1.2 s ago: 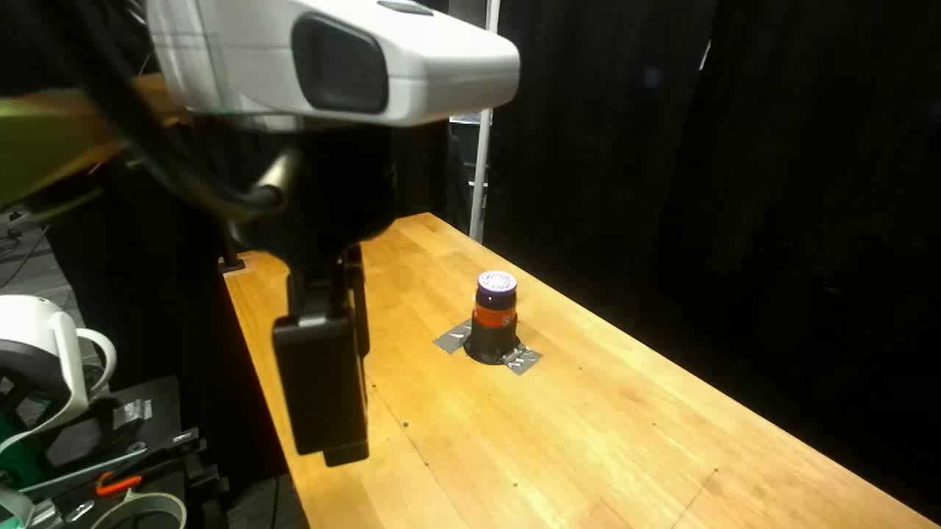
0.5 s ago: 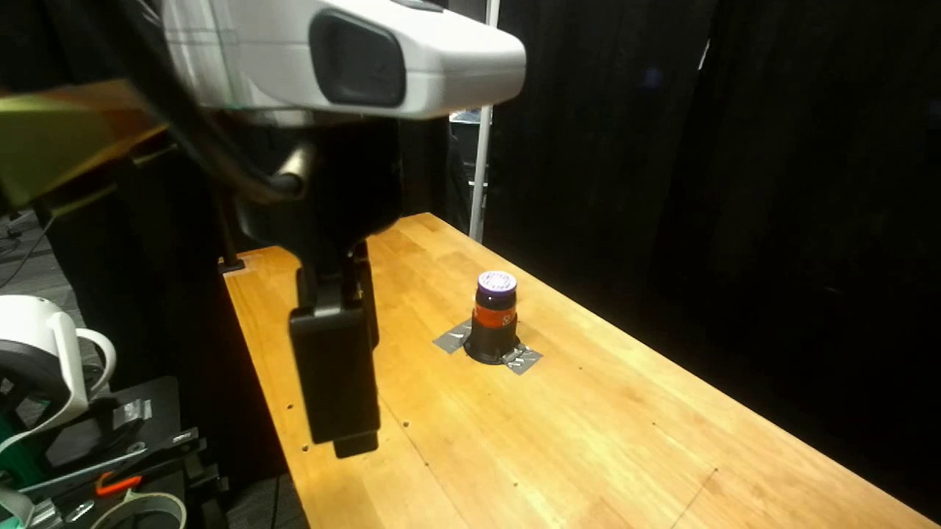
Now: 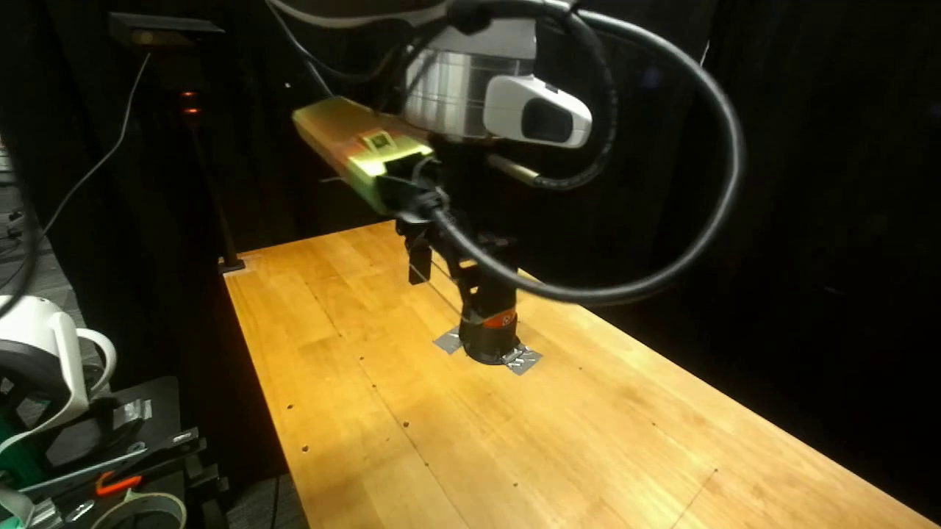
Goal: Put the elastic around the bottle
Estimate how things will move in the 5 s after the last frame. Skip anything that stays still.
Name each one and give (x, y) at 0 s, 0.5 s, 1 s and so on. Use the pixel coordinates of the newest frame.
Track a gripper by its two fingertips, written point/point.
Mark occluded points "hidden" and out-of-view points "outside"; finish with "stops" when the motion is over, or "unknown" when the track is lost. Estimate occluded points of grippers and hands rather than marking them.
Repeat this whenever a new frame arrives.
thin elastic band: (445, 298) (509, 287) (521, 275) (519, 272) (515, 279) (511, 285) (513, 283) (517, 278) (500, 287) (491, 290) (495, 295)
gripper: (470, 337)/(422, 285) (540, 311)/(488, 278) (544, 300)/(501, 270) (540, 292)/(504, 262) (526, 305)/(495, 274) (521, 309)/(490, 281) (529, 302)/(496, 279) (534, 297)/(501, 274) (514, 309)/(480, 284) (504, 317)/(464, 291) (519, 319)/(471, 297)

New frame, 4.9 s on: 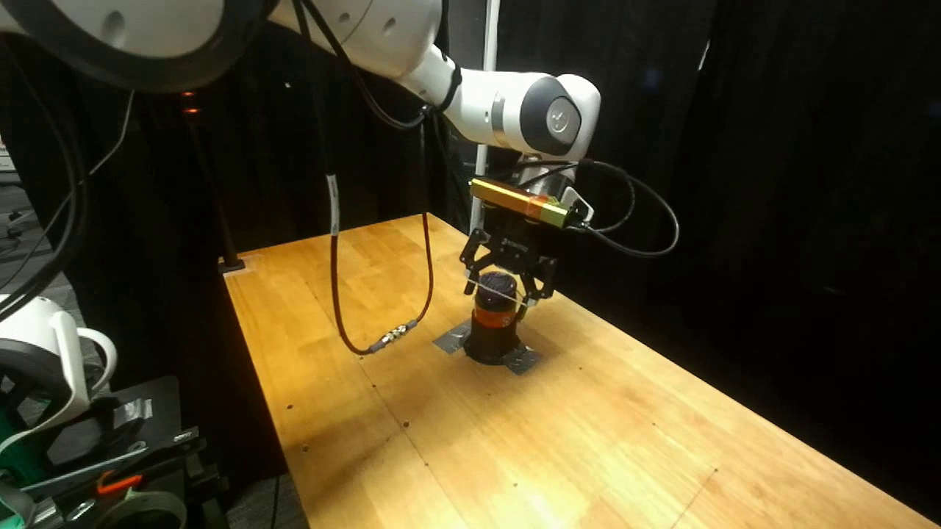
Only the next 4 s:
thin elastic band: (496, 294) (488, 303) (481, 313) (476, 318) (482, 310) (477, 313) (490, 311) stops
gripper: (518, 320)/(470, 296) (520, 328)/(469, 312) (516, 332)/(465, 321) (489, 340)/(437, 331) (457, 339)/(435, 338) (451, 327)/(444, 327) (439, 324)/(432, 324) (477, 284)/(469, 284) (498, 298)/(464, 295)

